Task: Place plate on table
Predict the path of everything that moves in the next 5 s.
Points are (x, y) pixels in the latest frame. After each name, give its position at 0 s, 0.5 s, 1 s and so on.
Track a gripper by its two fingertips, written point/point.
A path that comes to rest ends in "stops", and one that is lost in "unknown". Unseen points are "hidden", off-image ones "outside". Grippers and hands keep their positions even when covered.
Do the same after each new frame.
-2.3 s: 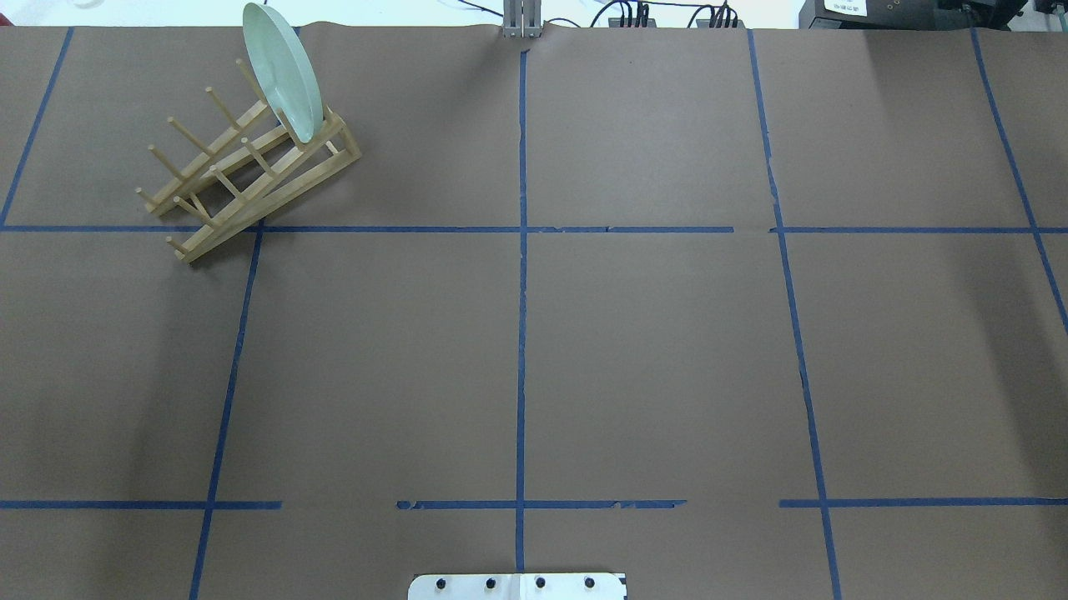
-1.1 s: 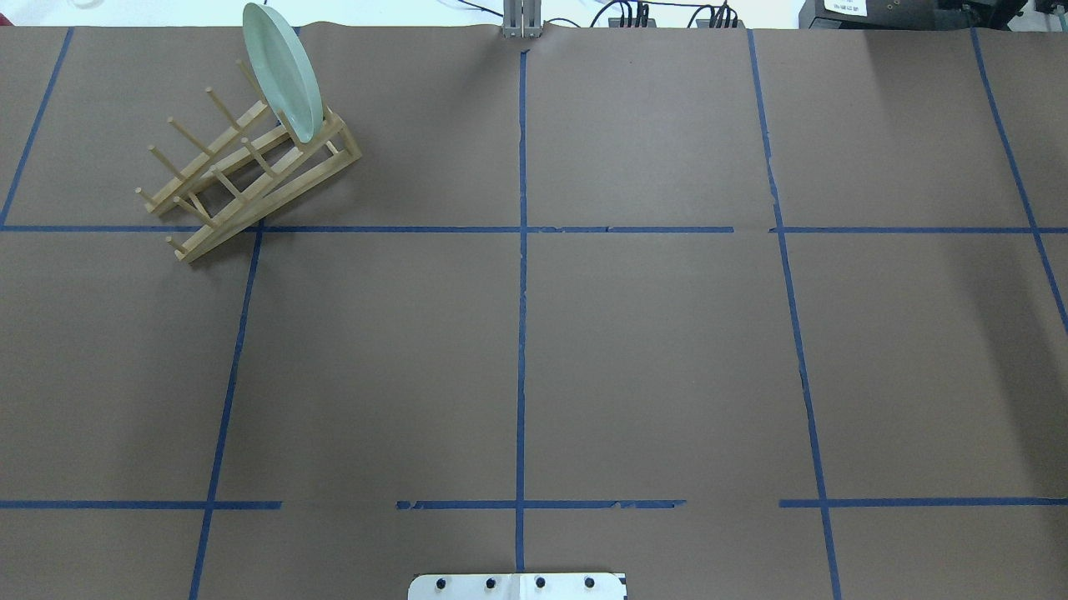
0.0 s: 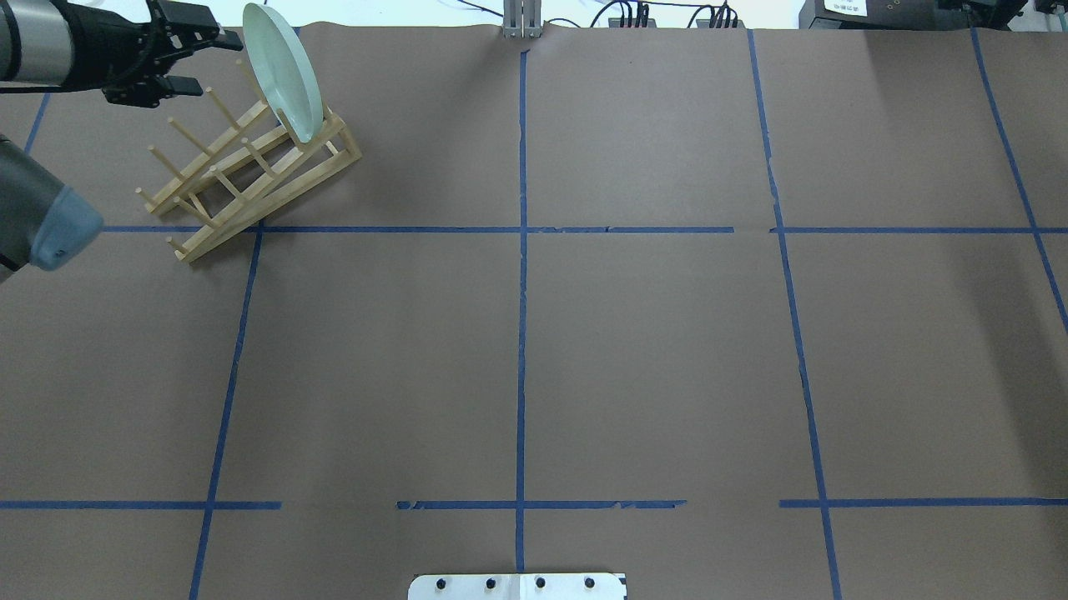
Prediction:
pale green plate: (282, 72) (282, 72) (282, 72) (284, 74) (276, 63) (254, 38) (232, 20) (222, 29) (269, 149) (311, 243) (347, 306)
robot's left gripper: (203, 86)/(240, 45) (254, 77)/(288, 29) (272, 68)/(303, 27) (290, 52)/(296, 44) (283, 39)/(288, 33) outside outside outside (326, 140)/(337, 141) (366, 266)/(375, 269) (389, 340)/(397, 344)

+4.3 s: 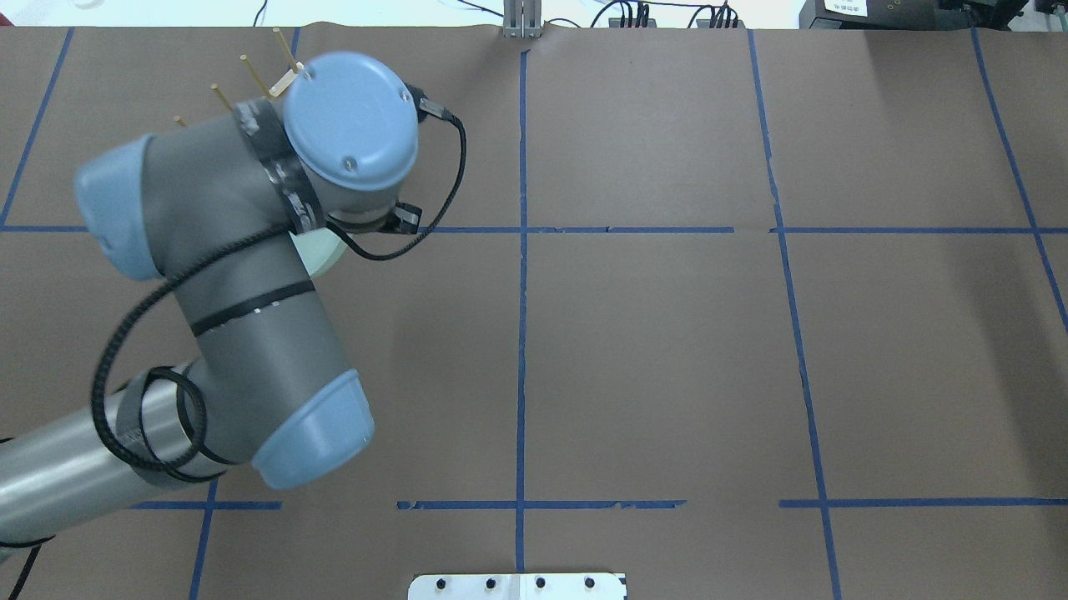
pale green plate: (295, 215) (331, 278) (363, 337) (358, 344) (354, 350) stops
robot's left gripper: (350, 215)/(360, 218) (380, 312)/(389, 316) (399, 360)/(408, 366) (384, 335)/(442, 367) (326, 202)/(400, 236) (174, 63)/(244, 104) (28, 82)/(90, 110) outside outside outside outside

